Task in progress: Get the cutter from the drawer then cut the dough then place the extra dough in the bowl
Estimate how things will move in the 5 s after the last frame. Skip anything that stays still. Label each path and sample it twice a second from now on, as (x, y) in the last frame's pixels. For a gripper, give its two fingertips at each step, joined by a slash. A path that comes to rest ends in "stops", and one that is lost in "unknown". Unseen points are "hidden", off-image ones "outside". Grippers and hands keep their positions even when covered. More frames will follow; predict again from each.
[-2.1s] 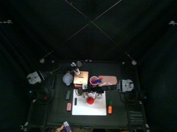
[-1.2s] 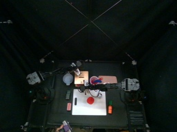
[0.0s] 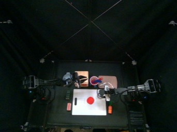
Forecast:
round metal cutter: (100, 96) (99, 95) hidden hidden hidden hidden (90, 100) stops
left gripper: (87, 77)/(87, 79) (86, 83)/(86, 84) (86, 89)/(86, 90) (85, 90)/(85, 91) (85, 90)/(85, 91) (85, 91)/(85, 92) (86, 91)/(86, 93) (88, 97)/(87, 101) (89, 97)/(89, 104) (89, 98)/(89, 103) (89, 99)/(89, 101)
right gripper: (99, 93)/(100, 98) (99, 94)/(99, 96) (93, 97)/(93, 99) (91, 98)/(91, 100) (90, 99)/(90, 101) (90, 98)/(91, 101) (90, 98)/(91, 101) (92, 96)/(93, 100) (92, 97)/(94, 100) (92, 97)/(93, 101) (91, 98)/(92, 101)

